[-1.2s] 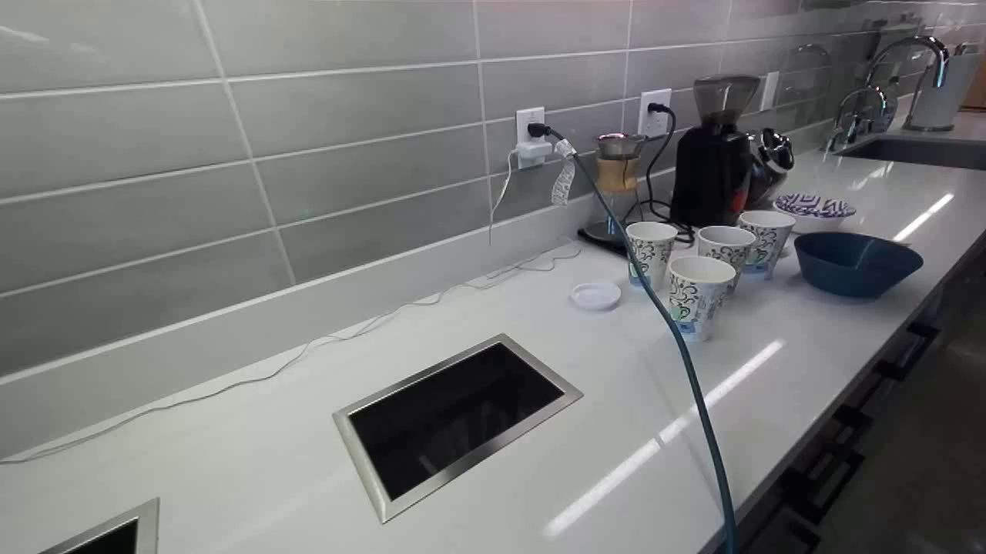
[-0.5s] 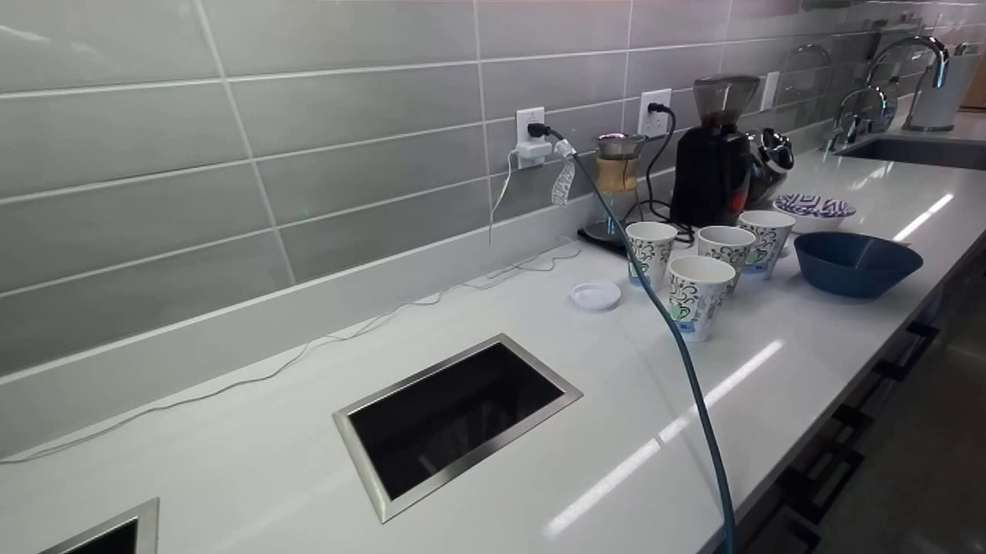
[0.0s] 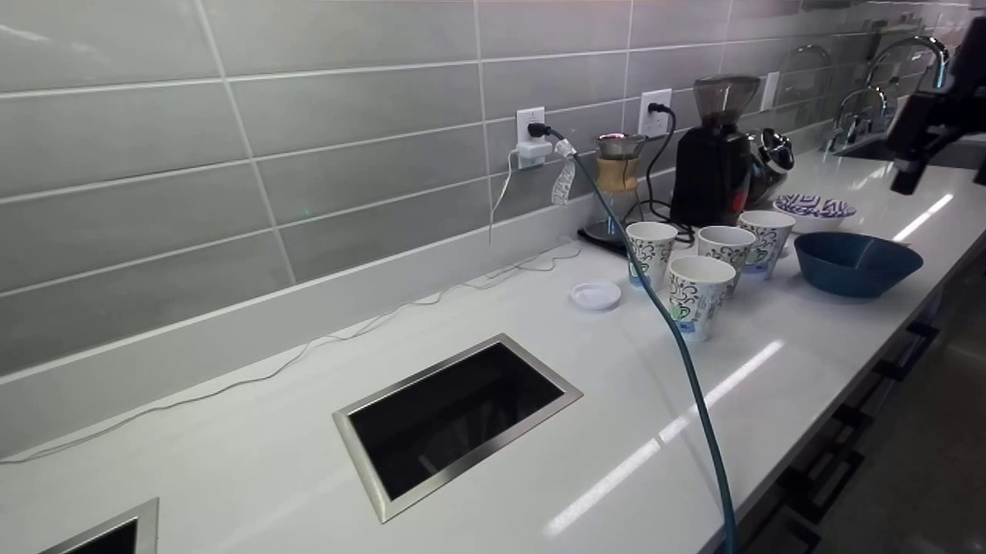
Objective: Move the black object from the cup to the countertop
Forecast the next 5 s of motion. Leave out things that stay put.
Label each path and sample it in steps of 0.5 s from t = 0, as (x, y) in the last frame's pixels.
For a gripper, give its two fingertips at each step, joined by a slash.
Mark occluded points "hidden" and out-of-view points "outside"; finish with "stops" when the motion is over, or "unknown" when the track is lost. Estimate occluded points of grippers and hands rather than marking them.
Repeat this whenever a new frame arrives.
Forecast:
gripper: outside/(907, 193) (828, 197)/(776, 204) (775, 204)/(744, 209) (755, 208)/(726, 213) (750, 223)/(724, 227) (743, 238)/(720, 243) (743, 249)/(718, 255) (739, 247)/(715, 254) (729, 254)/(711, 260) (727, 254)/(712, 259) (723, 257)/(722, 257)

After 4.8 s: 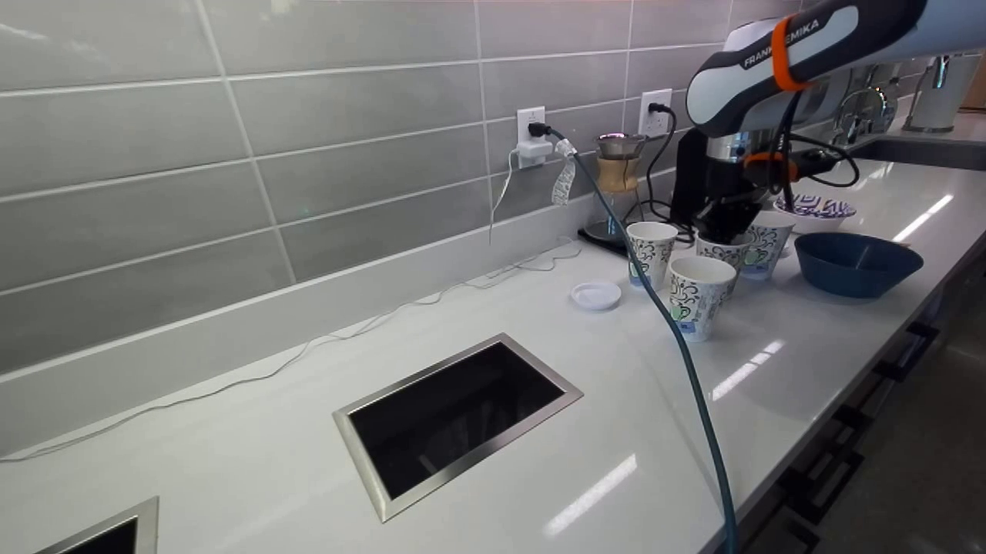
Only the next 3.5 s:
small black object: hidden hidden (732, 239) (739, 217) (773, 191) (820, 234) (823, 292) (823, 300)
gripper: (721, 258)/(719, 259) (725, 244)/(724, 244) (735, 223)/(735, 223) (741, 196)/(740, 196) (775, 171)/(774, 171) (827, 210)/(824, 210) (843, 216)/(810, 223) (830, 155)/(775, 166)

